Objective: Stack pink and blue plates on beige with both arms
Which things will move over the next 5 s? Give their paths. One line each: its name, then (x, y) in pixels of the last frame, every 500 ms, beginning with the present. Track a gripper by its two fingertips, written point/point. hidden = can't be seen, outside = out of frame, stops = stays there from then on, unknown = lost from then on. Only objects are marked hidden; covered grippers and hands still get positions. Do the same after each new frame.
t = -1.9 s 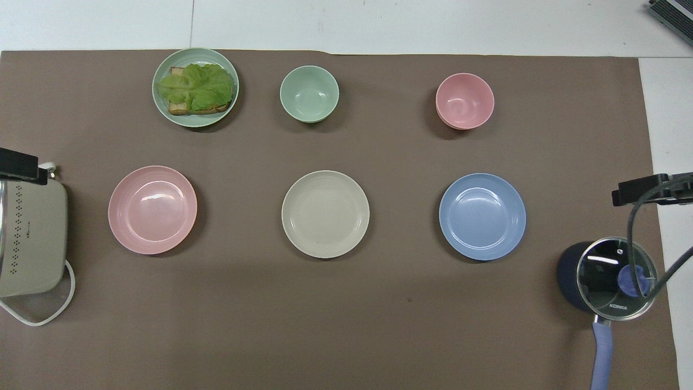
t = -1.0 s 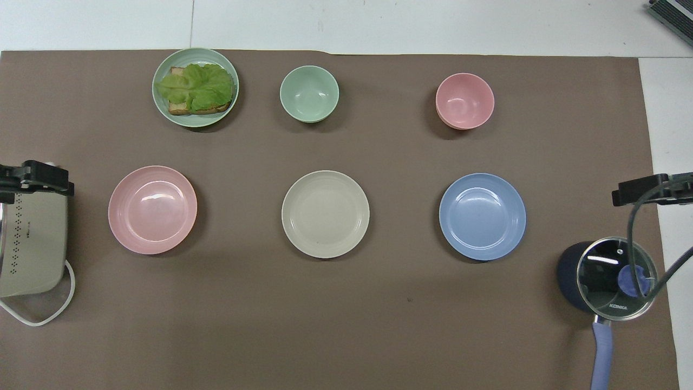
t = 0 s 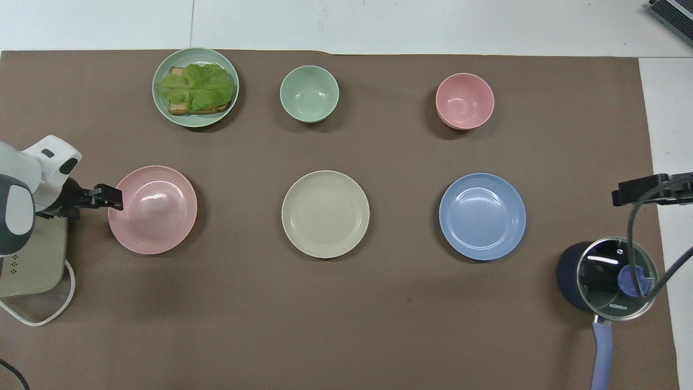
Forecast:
pink plate: (153, 210) (153, 210) (153, 210) (153, 210) (151, 212) (140, 209) (204, 197) (282, 191) (319, 202) stops
robot's left gripper: (118, 204)/(77, 213) (122, 214)/(83, 223) (116, 219)/(99, 223) (117, 221)/(101, 226) (109, 223)/(107, 224) (86, 219)/(84, 220) (151, 206)/(149, 207) (233, 201)/(232, 202) (275, 213)/(274, 213) (281, 214)/(279, 214) (282, 214)/(277, 216)

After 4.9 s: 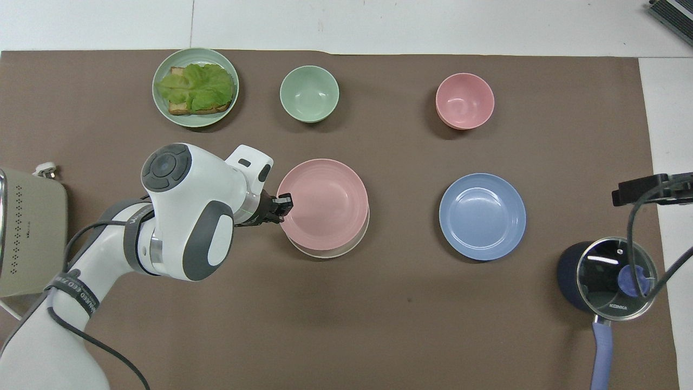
robot's left gripper: (281, 215)/(278, 216) (291, 205)/(261, 216) (240, 180)/(200, 193) (135, 172)/(85, 180) (102, 170)/(47, 174) (83, 166)/(24, 170) stops
robot's right gripper: (680, 197)/(618, 198) (680, 197)/(618, 198) (680, 197)/(618, 198) (680, 197)/(618, 198) (680, 197)/(618, 198) (680, 197)/(618, 198) (680, 197)/(618, 198) (680, 197)/(618, 198) (677, 196)/(615, 198) (656, 195)/(599, 199) (584, 197)/(539, 201)

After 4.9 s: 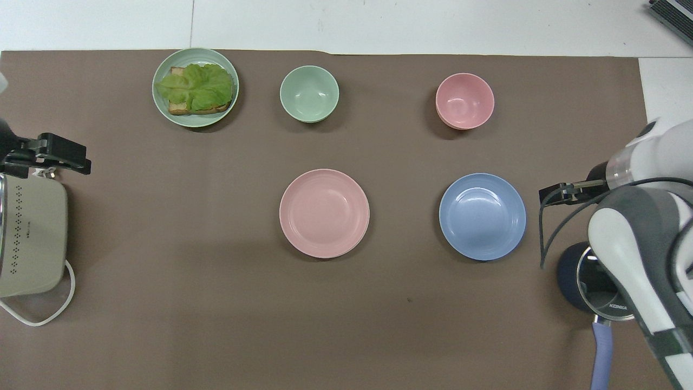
blue plate: (482, 217) (482, 217) (482, 217) (483, 220) (489, 222) (491, 209) (430, 202) (359, 202) (330, 207) (325, 210) (325, 211)
robot's right gripper: (591, 197)/(545, 201) (559, 209)/(520, 213) (546, 225)/(512, 228) (530, 228)/(520, 229) (529, 218)/(528, 219) (541, 200)/(540, 200) (480, 200)/(478, 200) (401, 206)/(399, 206) (374, 213)/(372, 212) (369, 215)/(367, 215) (379, 217)/(359, 214)

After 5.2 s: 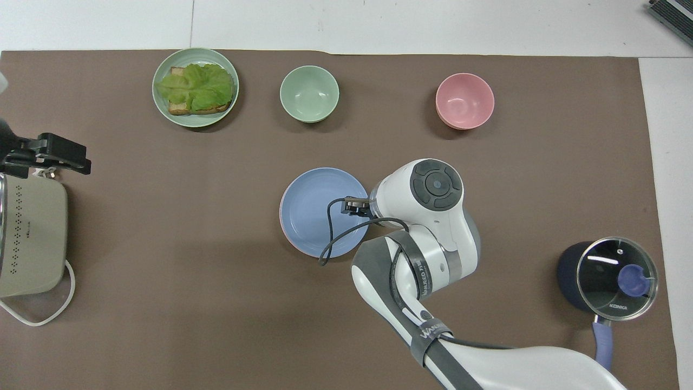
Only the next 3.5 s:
robot's right gripper: (386, 215)/(354, 211) (439, 181)/(399, 176) (513, 175)/(469, 172) (571, 206)/(522, 199) (619, 202)/(571, 197) (654, 186)/(596, 184) outside/(631, 199) outside/(628, 197)

